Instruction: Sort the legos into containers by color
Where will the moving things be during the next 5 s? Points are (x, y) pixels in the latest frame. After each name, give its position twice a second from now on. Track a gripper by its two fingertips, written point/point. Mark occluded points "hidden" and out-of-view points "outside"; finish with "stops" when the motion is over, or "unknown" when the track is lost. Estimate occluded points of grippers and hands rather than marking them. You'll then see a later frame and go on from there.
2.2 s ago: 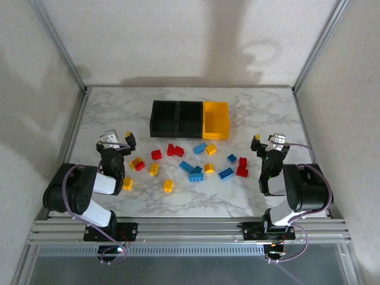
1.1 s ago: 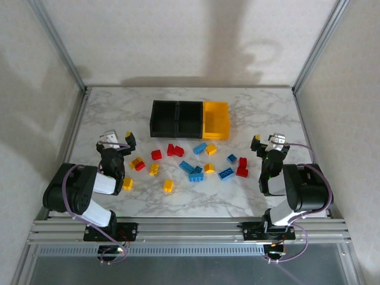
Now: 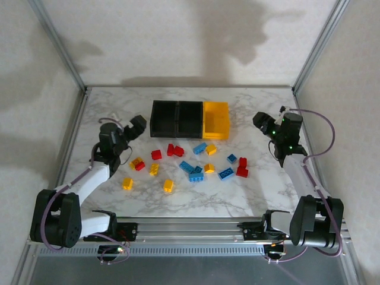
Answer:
yellow square lego: (211, 149) (211, 149) (211, 149) (211, 149) hidden hidden hidden hidden (210, 122) stops
robot's left gripper: (129, 127)/(142, 118) (169, 152)/(182, 148) (171, 155)/(184, 152) (169, 156)/(182, 152) (168, 157)/(181, 152) (168, 155)/(181, 151) (168, 156)/(181, 151) (166, 155)/(179, 151) (164, 155)/(177, 151) (159, 156)/(174, 151) (164, 164)/(179, 160)
robot's right gripper: (257, 116)/(267, 123) (228, 142)/(240, 146) (211, 146)/(224, 147) (204, 149)/(217, 147) (205, 151)/(212, 149) (211, 129)/(218, 129) (212, 116)/(219, 119) (212, 119)/(217, 124) (209, 116)/(217, 125) (206, 113)/(216, 120) (209, 148)/(221, 151)

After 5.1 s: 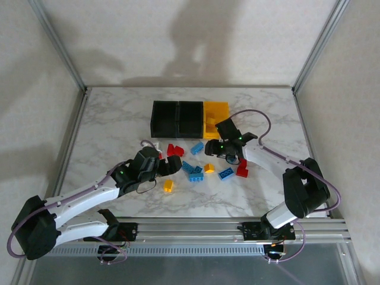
yellow square lego: (209, 168) (209, 168) (209, 165) (211, 152) (212, 136) (213, 125) (212, 124) (211, 128) stops
robot's left gripper: (165, 164)/(179, 161) (166, 166)/(181, 163) (167, 168)/(181, 164) (168, 167)/(182, 164) (172, 161)/(185, 158) (175, 156)/(189, 152) (175, 155)/(189, 152) (175, 155)/(189, 152) (174, 155)/(188, 151) (169, 158)/(184, 154) (175, 162)/(189, 159)
robot's right gripper: (209, 151)/(220, 153) (206, 165)/(217, 166) (206, 167)/(214, 168) (208, 165)/(213, 166) (213, 135)/(218, 136) (214, 121)/(219, 122) (213, 125)/(218, 126) (211, 126)/(220, 128) (212, 118)/(222, 121) (217, 133)/(227, 135) (223, 149)/(236, 151)

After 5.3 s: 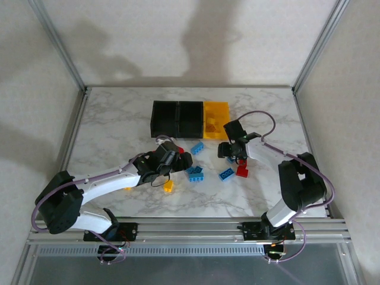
blue square lego: (232, 159) (230, 159) (227, 158) hidden hidden hidden hidden (189, 126) stops
robot's left gripper: (175, 162)/(189, 159) (174, 162)/(188, 159) (174, 163)/(188, 159) (171, 158)/(185, 154) (154, 150)/(167, 143) (150, 154)/(163, 147) (150, 154)/(163, 148) (149, 155)/(163, 148) (146, 154)/(160, 149) (147, 155)/(161, 151) (151, 152)/(159, 150)
robot's right gripper: (222, 153)/(236, 155) (221, 157)/(233, 158) (223, 160)/(229, 160) (215, 147)/(220, 146) (191, 122)/(197, 122) (186, 124)/(191, 124) (184, 125)/(192, 124) (184, 119)/(193, 119) (194, 141)/(203, 140) (198, 146)/(207, 145) (199, 148)/(208, 148)

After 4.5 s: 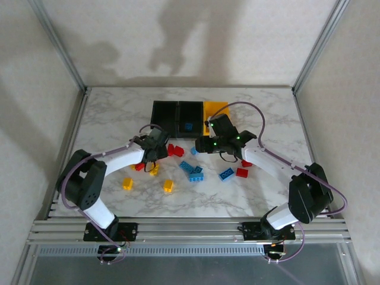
robot's left gripper: (147, 155)/(161, 151) (151, 152)/(159, 150) (151, 140)/(159, 138) (157, 119)/(165, 116) (160, 119)/(167, 117) (159, 119)/(169, 116) (156, 116)/(168, 113) (140, 144)/(155, 138) (134, 167)/(150, 158) (133, 171)/(148, 162) (135, 166)/(148, 159)

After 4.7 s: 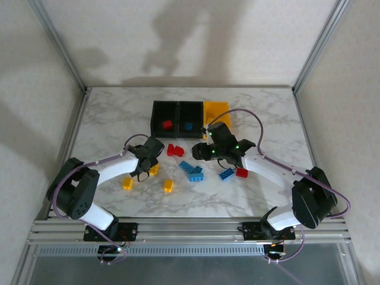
robot's left gripper: (134, 168)/(148, 160) (136, 166)/(147, 160) (137, 164)/(145, 160) (138, 156)/(145, 151) (151, 127)/(158, 123) (158, 112)/(165, 109) (160, 116)/(168, 113) (161, 117)/(171, 113) (164, 122)/(176, 118) (164, 147)/(175, 144) (161, 161)/(173, 159)
robot's right gripper: (194, 152)/(203, 152) (194, 152)/(203, 152) (195, 152)/(204, 151) (195, 151)/(204, 151) (195, 149)/(204, 149) (195, 149)/(204, 149) (196, 149)/(205, 148) (197, 149)/(206, 149) (199, 149)/(208, 149) (199, 152)/(209, 152) (196, 161)/(210, 161)

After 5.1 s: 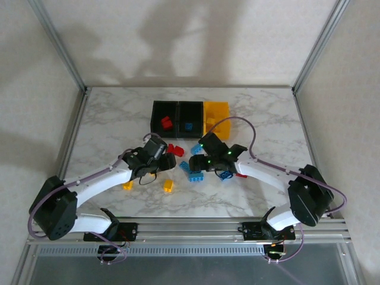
long blue lego: (196, 177) (196, 177) (196, 174) (196, 169) hidden hidden hidden (188, 121) stops
robot's right gripper: (193, 166)/(208, 165) (189, 179)/(205, 178) (193, 177)/(206, 175) (195, 148)/(208, 147) (189, 120)/(201, 119) (186, 117)/(198, 116) (184, 119)/(197, 118) (183, 119)/(197, 117) (183, 117)/(197, 115) (194, 121)/(208, 119) (205, 151)/(218, 151)

